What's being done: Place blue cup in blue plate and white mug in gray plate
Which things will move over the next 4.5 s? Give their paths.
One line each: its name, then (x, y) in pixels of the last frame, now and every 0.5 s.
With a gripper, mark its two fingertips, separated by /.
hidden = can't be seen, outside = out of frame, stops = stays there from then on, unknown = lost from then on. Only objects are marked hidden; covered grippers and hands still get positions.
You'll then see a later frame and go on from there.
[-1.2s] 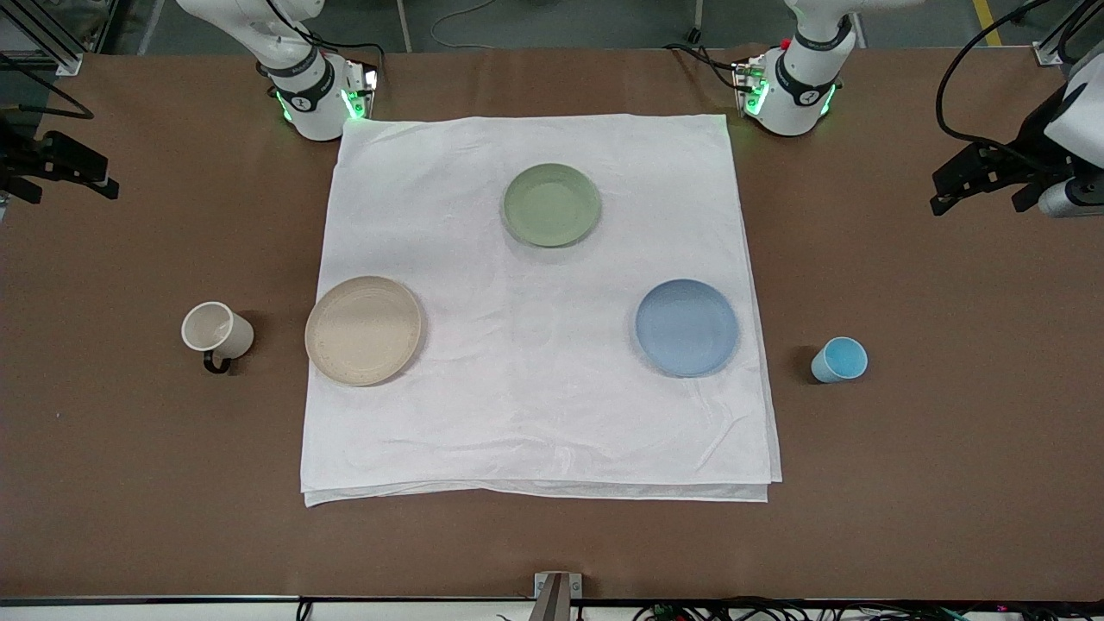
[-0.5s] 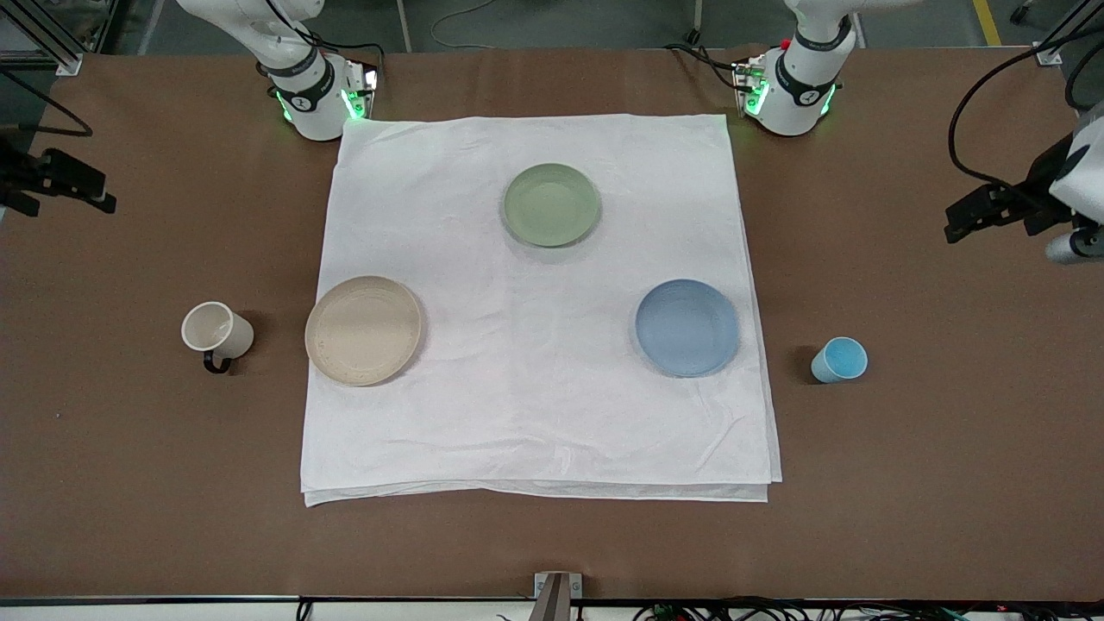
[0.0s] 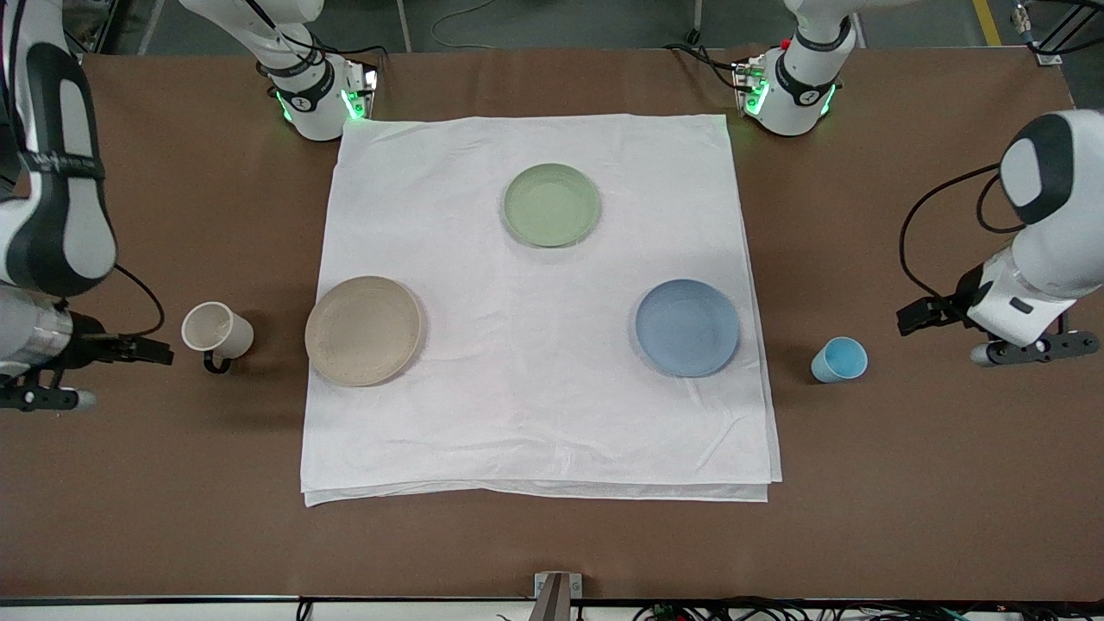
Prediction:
white mug: (217, 333) (218, 333) (230, 325) (282, 307) (325, 306) (361, 305) stops
blue cup: (838, 361) (838, 361) (835, 361) (806, 361) (743, 344) (690, 331) stops
robot's left gripper: (904, 329)/(962, 322) (849, 365)/(889, 360) (844, 368)/(855, 367) (819, 362)/(821, 361) (714, 323)/(716, 323) (697, 331)/(711, 326) (736, 339)/(789, 319) (884, 305)/(956, 290) (963, 223)/(1040, 218) (937, 208)/(1013, 206)
robot's right gripper: (112, 356)/(167, 357) (194, 363)/(236, 364) (217, 352)/(226, 352) (278, 334)/(286, 336) (347, 328)/(357, 330) (312, 324)/(351, 332) (133, 297)/(195, 295) (39, 268)/(110, 267) (55, 256)/(123, 253) (64, 204)/(130, 201)

